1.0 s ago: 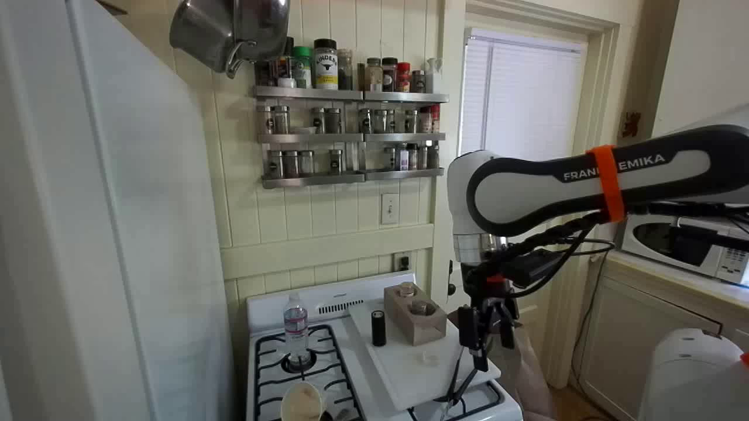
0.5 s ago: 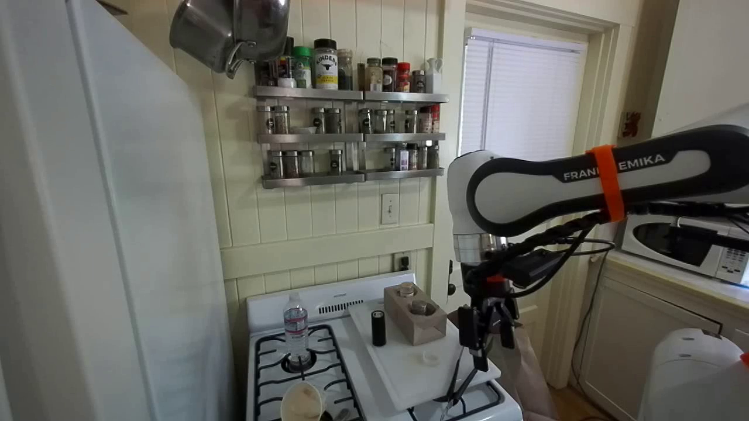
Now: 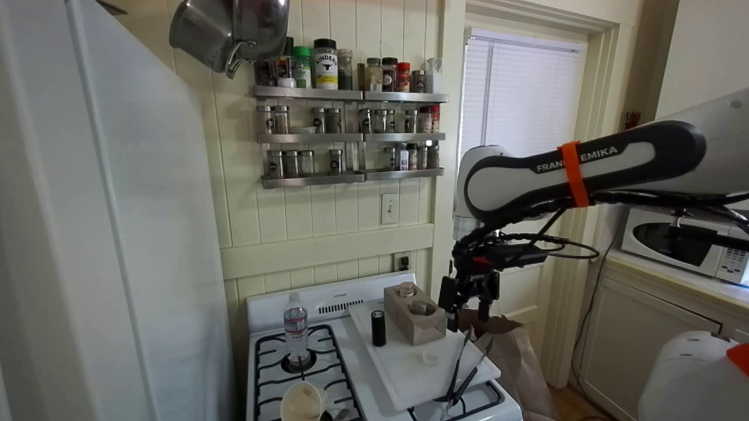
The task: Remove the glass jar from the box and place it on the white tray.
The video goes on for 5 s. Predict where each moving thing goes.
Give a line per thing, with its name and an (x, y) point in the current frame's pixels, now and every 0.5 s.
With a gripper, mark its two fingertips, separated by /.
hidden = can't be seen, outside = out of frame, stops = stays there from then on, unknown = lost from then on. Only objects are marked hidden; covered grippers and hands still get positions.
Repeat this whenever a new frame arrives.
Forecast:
glass spice jar with metal lid: (418, 320) (418, 320) (418, 320) (418, 320) (418, 320) (418, 320) (417, 320) (417, 319) (426, 295) (428, 313) (419, 340)
gripper: (482, 322)/(454, 332) (468, 306)/(439, 309) (442, 283)/(415, 284) (437, 287)/(411, 290) (438, 295)/(413, 297) (436, 303)/(412, 305) (432, 309)/(414, 310) (425, 308)/(411, 309) (437, 281)/(422, 285) (439, 297)/(424, 303) (427, 325)/(413, 333)

